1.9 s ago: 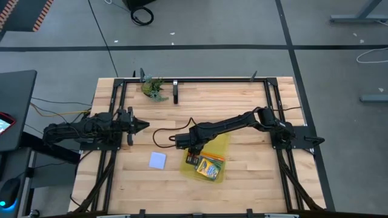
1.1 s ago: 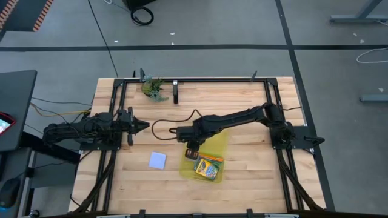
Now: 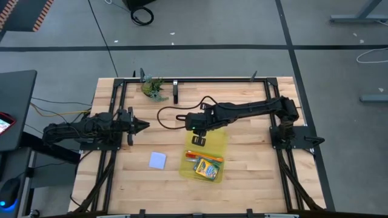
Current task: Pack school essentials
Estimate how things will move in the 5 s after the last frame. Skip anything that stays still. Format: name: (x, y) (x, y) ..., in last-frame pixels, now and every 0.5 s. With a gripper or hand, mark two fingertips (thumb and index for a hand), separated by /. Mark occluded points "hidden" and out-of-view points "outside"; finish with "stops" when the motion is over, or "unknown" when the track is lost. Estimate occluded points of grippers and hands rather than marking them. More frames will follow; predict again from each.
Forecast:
robot's left gripper: (150, 123)/(150, 125) (150, 123)/(150, 125) (150, 122)/(150, 124) (150, 121)/(150, 124) (149, 120)/(150, 123) (149, 120)/(150, 123) (149, 120)/(150, 123) (149, 120)/(150, 123) (150, 125)/(150, 129) (151, 129)/(151, 132) (154, 132)/(154, 136)
robot's right gripper: (195, 129)/(197, 124) (199, 125)/(201, 120) (208, 120)/(210, 115) (222, 114)/(223, 109) (235, 109)/(236, 104) (242, 105)/(242, 100) (239, 109)/(239, 104) (244, 112)/(245, 106) (242, 115)/(242, 110) (241, 119)/(241, 114) (241, 118)/(241, 113)

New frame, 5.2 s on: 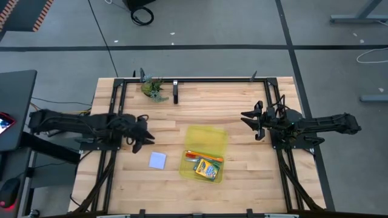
robot's left gripper: (155, 138)/(155, 143) (153, 149)/(152, 156) (153, 152)/(154, 157) (153, 152)/(154, 157) (153, 154)/(154, 158) (153, 155)/(154, 160) (154, 157)/(154, 161) (155, 158)/(156, 162) (160, 158)/(159, 161) (162, 160)/(162, 164) (163, 161)/(163, 163)

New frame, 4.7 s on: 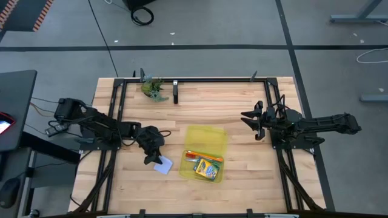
light blue sticky note pad: (163, 165) (163, 165) (165, 162) (169, 160) (178, 156) (187, 153) (188, 158) (188, 163) (189, 167) stops
robot's left gripper: (163, 160)/(162, 164) (163, 161)/(163, 161) (164, 160)/(164, 160) (166, 159)/(166, 159) (175, 150)/(175, 150) (185, 150)/(185, 150) (189, 158)/(189, 158) (189, 165)/(189, 166) (188, 159)/(187, 167) (187, 155)/(186, 161) (185, 141)/(185, 146)

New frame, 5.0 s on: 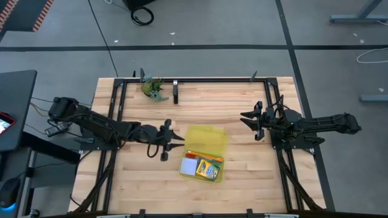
robot's left gripper: (185, 141)/(185, 146) (187, 129)/(187, 134) (167, 135)/(165, 140) (152, 131)/(151, 136) (147, 132)/(145, 136) (151, 131)/(150, 136) (151, 129)/(151, 134) (152, 126)/(152, 131) stops

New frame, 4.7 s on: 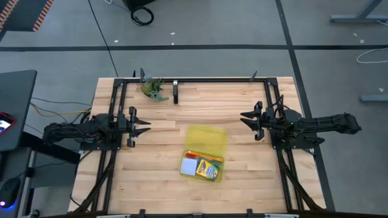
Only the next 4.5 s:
human hand: outside outside outside outside outside outside outside outside (0, 203)/(9, 191) (0, 195)/(7, 184)
robot's right gripper: (240, 119)/(240, 114) (242, 123)/(242, 118) (242, 129)/(241, 124) stops

